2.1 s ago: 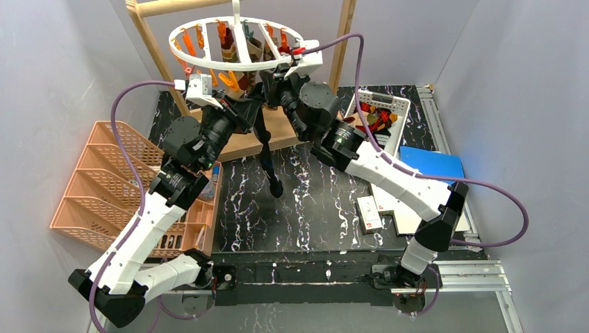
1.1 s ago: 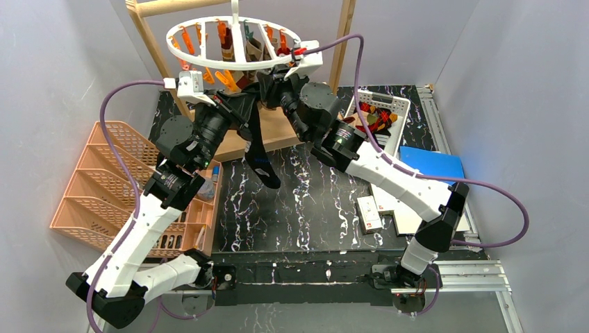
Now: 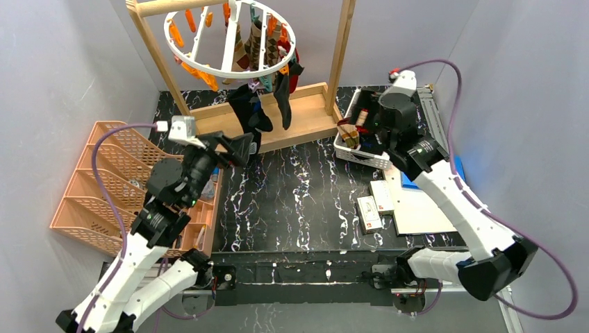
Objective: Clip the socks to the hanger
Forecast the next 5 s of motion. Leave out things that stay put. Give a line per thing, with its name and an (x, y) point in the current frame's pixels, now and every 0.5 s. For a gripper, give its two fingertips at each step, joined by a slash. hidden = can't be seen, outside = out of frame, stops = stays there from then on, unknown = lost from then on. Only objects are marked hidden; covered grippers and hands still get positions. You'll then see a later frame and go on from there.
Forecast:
black sock: (248, 112) (262, 131) (263, 126) (262, 126) (274, 132) (264, 124) (275, 131) (269, 124) (268, 125) (275, 127) (269, 124)
striped tan sock with red cuff: (352, 131) (352, 132) (354, 131) (346, 137) (322, 156) (319, 167) (311, 162) (312, 161) (314, 166) (295, 177) (283, 173)
robot's left gripper: (223, 131)/(251, 132) (215, 159)/(243, 158) (214, 166)/(241, 164) (217, 164)/(245, 161) (222, 161)/(249, 160) (260, 149)/(281, 175) (282, 147)/(297, 180) (300, 144)/(312, 172) (304, 157)/(305, 158) (285, 166)/(287, 167) (272, 163)/(273, 163)
robot's right gripper: (352, 107)/(379, 111) (352, 127)/(370, 134) (355, 125)/(355, 125) (367, 98)/(367, 98) (327, 147)/(327, 147) (320, 151)/(320, 151) (311, 144)/(311, 144) (308, 143)/(308, 143) (307, 141)/(309, 150) (315, 149)/(322, 153) (292, 179)/(298, 179)

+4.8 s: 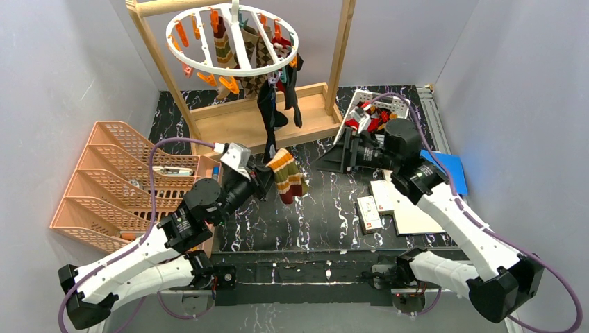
striped tan sock with red cuff: (288, 176) (277, 169) (272, 169) (285, 175) (285, 171) (297, 183) (281, 177) (275, 189) (269, 200) (270, 201) (281, 196)
robot's left gripper: (280, 165)/(281, 166) (270, 161)/(271, 161) (263, 162)/(264, 162) (236, 159)/(266, 169) (264, 161)/(283, 184) (263, 157)/(279, 179) (274, 165)/(275, 166) (265, 169)/(266, 170) (268, 178)/(269, 179) stops
robot's right gripper: (310, 164)/(315, 166) (288, 177)/(294, 176) (283, 180)/(283, 180) (288, 153)/(288, 153) (287, 159)/(287, 159) (286, 161)/(286, 161) (286, 162)/(286, 162) (285, 153)/(297, 153) (280, 164)/(290, 151) (264, 191)/(274, 174) (273, 182)/(279, 174)

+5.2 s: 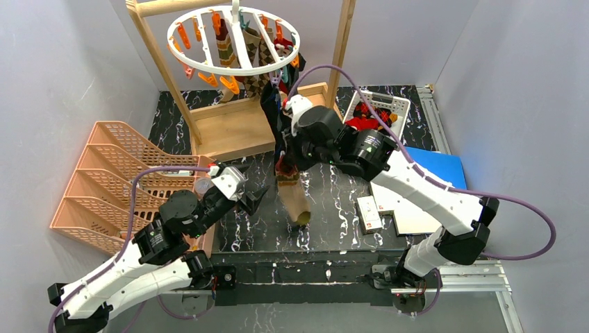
striped tan sock with red cuff: (293, 190) (284, 176) (284, 181) (279, 184) (276, 187) (277, 189) (275, 193) (270, 195) (264, 199) (265, 199) (269, 195)
robot's left gripper: (252, 165)/(270, 183) (269, 161)/(283, 179) (274, 161)/(281, 169) (266, 157)/(280, 174) (268, 159)/(280, 173) (272, 164)/(278, 171) (275, 169)/(276, 170) (263, 171)/(264, 172) (257, 179)/(258, 181) (256, 175)/(257, 176) (269, 170)/(271, 171)
robot's right gripper: (285, 159)/(285, 159) (279, 158)/(279, 158) (276, 159)/(276, 159) (276, 159)/(276, 159) (277, 159)/(277, 159) (278, 161)/(278, 161) (278, 158)/(291, 157) (299, 144)/(322, 140) (308, 128)/(332, 125) (305, 120)/(333, 115) (294, 101)/(324, 95)

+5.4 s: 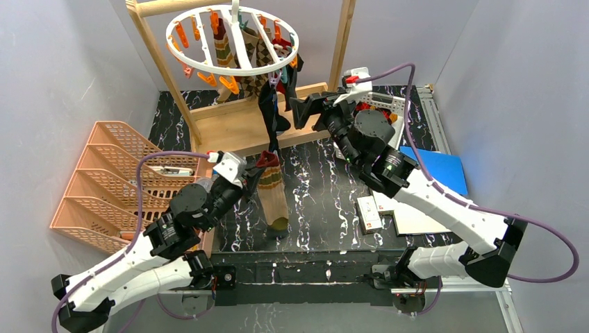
black sock: (271, 124) (274, 127) (274, 129) (274, 127) (294, 111) (300, 103) (296, 107) (290, 121) (282, 128) (283, 124) (303, 105)
striped tan sock with red cuff: (272, 191) (252, 173) (240, 185) (233, 186) (234, 182) (250, 175) (260, 169) (259, 170) (252, 171) stops
robot's left gripper: (264, 163)/(266, 164) (244, 153)/(246, 154) (222, 161)/(224, 162) (224, 162)/(226, 162) (225, 159)/(227, 159) (244, 149)/(246, 149) (253, 144)/(254, 145) (250, 144)/(252, 145) (241, 147)/(243, 148) (234, 150)/(236, 151) (240, 152)/(242, 153)
robot's right gripper: (292, 97)/(321, 92) (285, 101)/(313, 94) (247, 89)/(265, 82) (258, 80)/(273, 78) (283, 56)/(298, 57) (303, 67)/(324, 67) (278, 99)/(303, 87) (259, 92)/(285, 79) (242, 90)/(266, 78) (263, 64)/(289, 59) (310, 49)/(336, 51)

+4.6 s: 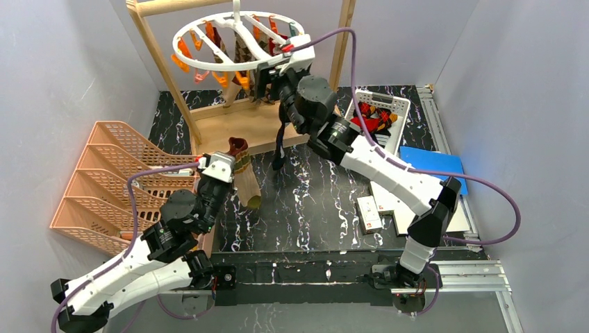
black sock: (283, 123) (302, 103) (290, 87) (291, 84) (309, 83) (298, 88) stops
striped tan sock with red cuff: (245, 174) (251, 169) (268, 151) (276, 116) (270, 115) (263, 109) stops
robot's left gripper: (235, 150)/(236, 150) (237, 152)/(239, 153) (260, 130)/(262, 131) (255, 78)/(257, 79) (261, 74)/(263, 75) stops
robot's right gripper: (255, 68)/(282, 61) (306, 48)/(331, 49) (320, 58)/(348, 56) (317, 76)/(339, 72) (310, 61)/(330, 54) (294, 55)/(314, 45) (292, 53)/(312, 44) (292, 49)/(312, 40) (305, 60)/(325, 49) (299, 57)/(317, 45) (295, 50)/(312, 39)

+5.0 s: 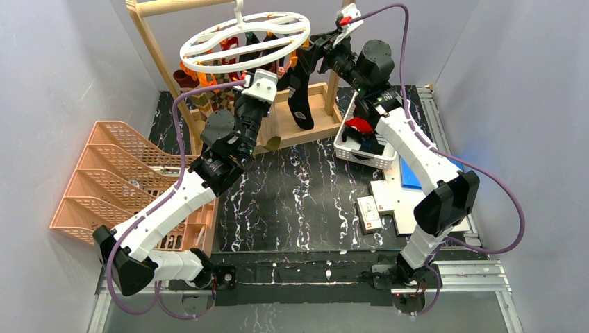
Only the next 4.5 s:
striped tan sock with red cuff: (268, 109) (269, 110) (268, 116) (279, 129) (299, 117) (293, 108) (292, 106) (293, 106) (292, 106) (297, 106)
robot's left gripper: (260, 72)/(262, 73) (261, 73)/(263, 74) (260, 86)/(262, 86) (280, 99)/(281, 100) (291, 88)/(292, 89) (288, 77)/(289, 78) (288, 75)/(289, 76) (288, 73)/(289, 74) (286, 69)/(288, 70) (274, 73)/(299, 82)
robot's right gripper: (294, 47)/(310, 37) (294, 46)/(303, 40) (299, 41)/(299, 41) (297, 44)/(298, 43) (297, 45)/(298, 44) (297, 45)/(297, 45) (296, 47)/(297, 47) (295, 50)/(296, 50) (294, 50)/(295, 50) (293, 56)/(315, 46)

